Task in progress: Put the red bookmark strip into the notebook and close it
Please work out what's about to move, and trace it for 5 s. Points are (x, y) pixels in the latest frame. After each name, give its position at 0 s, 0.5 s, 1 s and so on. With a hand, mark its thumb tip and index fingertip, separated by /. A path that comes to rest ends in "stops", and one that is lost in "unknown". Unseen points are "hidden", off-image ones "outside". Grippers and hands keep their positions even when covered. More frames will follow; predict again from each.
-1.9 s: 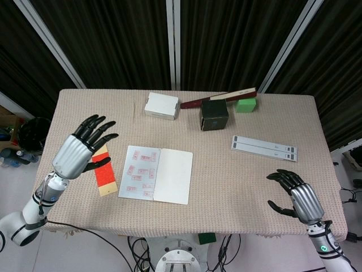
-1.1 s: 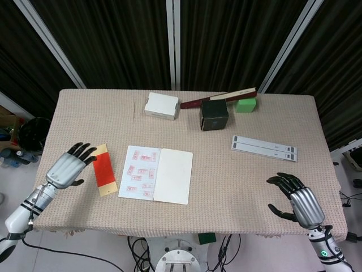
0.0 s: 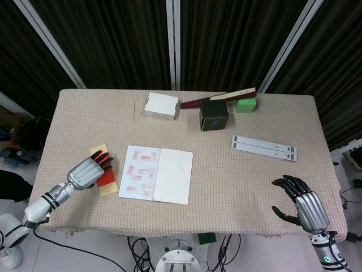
red bookmark strip with tan ends: (104, 170) (104, 170) (101, 171) (106, 172) (134, 173) (147, 172) stops
left robot hand: (95, 184)/(112, 167) (98, 183)/(115, 167) (99, 184)/(114, 169) (103, 186)/(119, 171) (134, 186)/(147, 175) (148, 185)/(160, 175) (148, 186)/(161, 176) (147, 186)/(160, 176) (144, 185)/(158, 175) (140, 186)/(153, 176) (135, 186)/(149, 174)
right robot hand: (272, 207)/(271, 182) (273, 207)/(273, 183) (274, 207)/(275, 183) (274, 207)/(274, 183) (277, 208)/(278, 183) (280, 208)/(282, 184) stops

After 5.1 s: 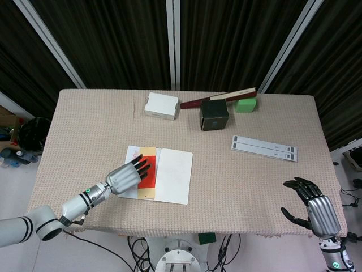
left robot hand: (134, 186)/(148, 174) (145, 192)/(158, 181) (147, 196)/(161, 185) (143, 196)/(156, 186) (137, 196)/(151, 185) (135, 194)/(149, 181) (132, 165)/(142, 151) (131, 160)/(140, 146) (133, 162)/(142, 148) (137, 163)/(147, 150) (138, 176)/(151, 162)

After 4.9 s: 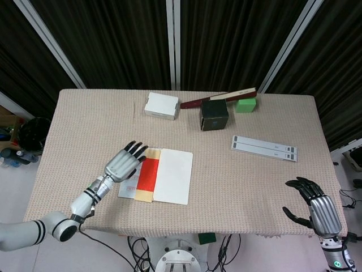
notebook with cream and yellow cover: (156, 175) (156, 175) (156, 175) (156, 175) (156, 175) (156, 175) (156, 175) (156, 174) (156, 171) (153, 167) (149, 166)
left robot hand: (136, 169)/(146, 158) (148, 203)/(172, 180) (148, 202)/(171, 178) (148, 203)/(171, 178) (149, 202)/(172, 178) (151, 202)/(175, 179) (157, 203)/(181, 181) (162, 201)/(186, 181) (165, 199)/(186, 180) (163, 194)/(181, 174) (158, 191)/(173, 168)
right robot hand: (283, 207)/(285, 183) (285, 207)/(287, 183) (284, 206)/(287, 182) (285, 207)/(287, 182) (286, 207)/(288, 183) (286, 207)/(289, 183) (288, 208)/(292, 184) (290, 208)/(294, 184) (289, 207)/(293, 183) (288, 206)/(292, 182) (285, 205)/(288, 181)

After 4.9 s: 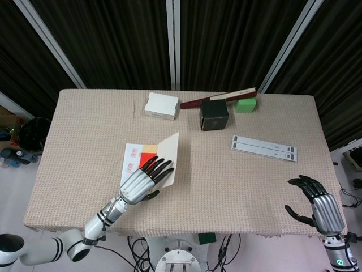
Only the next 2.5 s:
notebook with cream and yellow cover: (150, 166) (147, 164) (140, 165) stops
left robot hand: (159, 192)/(174, 169) (157, 187)/(169, 164) (152, 184)/(161, 160) (137, 177)/(145, 151) (76, 164)/(76, 137) (45, 197)/(41, 167)
right robot hand: (285, 205)/(288, 181) (284, 205)/(287, 181) (283, 205)/(284, 181) (282, 203)/(283, 180) (313, 196)/(321, 168) (319, 204)/(331, 175)

